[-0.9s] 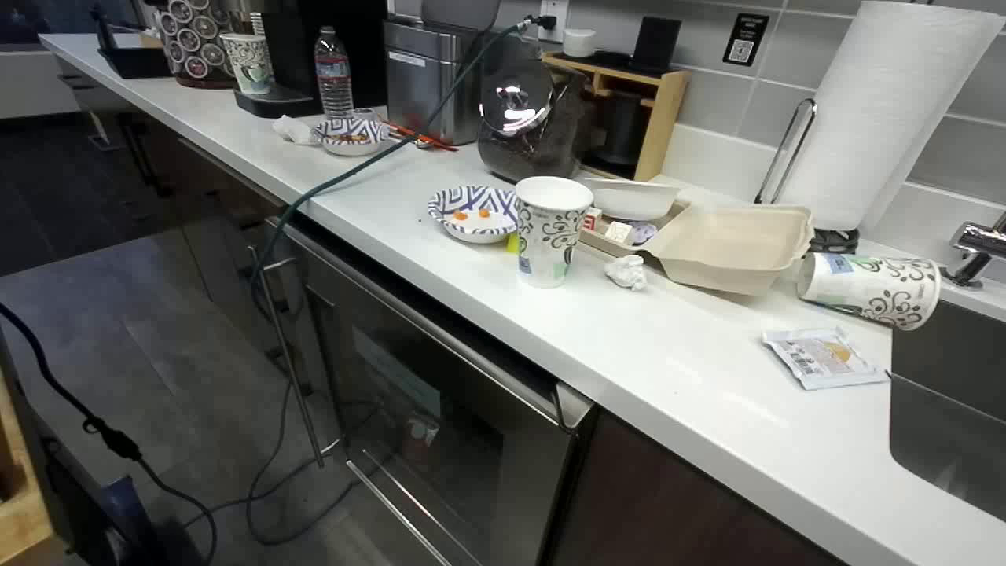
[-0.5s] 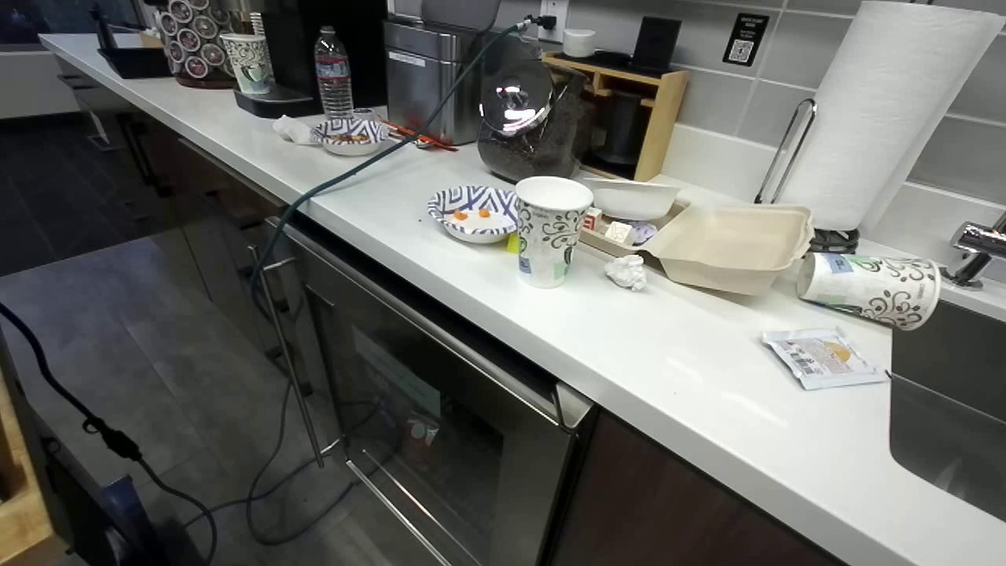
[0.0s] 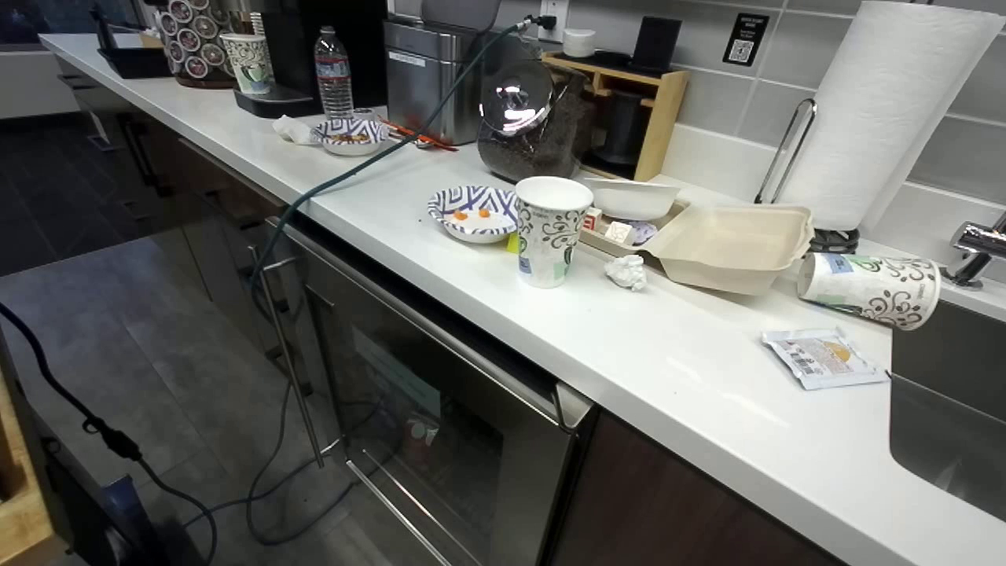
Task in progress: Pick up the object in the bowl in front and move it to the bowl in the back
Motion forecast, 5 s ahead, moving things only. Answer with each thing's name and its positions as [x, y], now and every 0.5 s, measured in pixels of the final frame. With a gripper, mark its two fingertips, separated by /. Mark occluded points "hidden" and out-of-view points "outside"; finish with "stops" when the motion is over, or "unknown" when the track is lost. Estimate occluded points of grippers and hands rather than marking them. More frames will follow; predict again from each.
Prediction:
gripper: [157, 6]/outside [220, 26]/[201, 14] [364, 96]/[346, 73] [405, 118]/[388, 94] [443, 181]/[424, 153] [491, 203]/[471, 172] [495, 209]/[475, 178] [488, 230]/[468, 199] [496, 229]/[484, 211] [499, 230]/[489, 217] [501, 221]/[498, 217]

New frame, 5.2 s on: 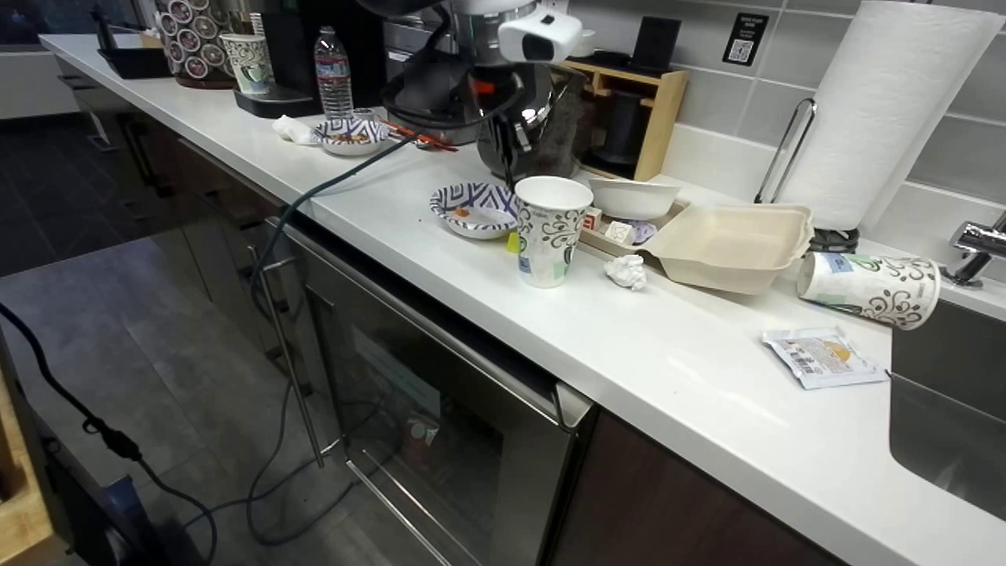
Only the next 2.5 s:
gripper: [518, 193]/[515, 189] [536, 114]/[533, 110] [591, 111]/[587, 108] [647, 133]/[639, 127] [642, 129]/[616, 113] [607, 125]/[558, 95]

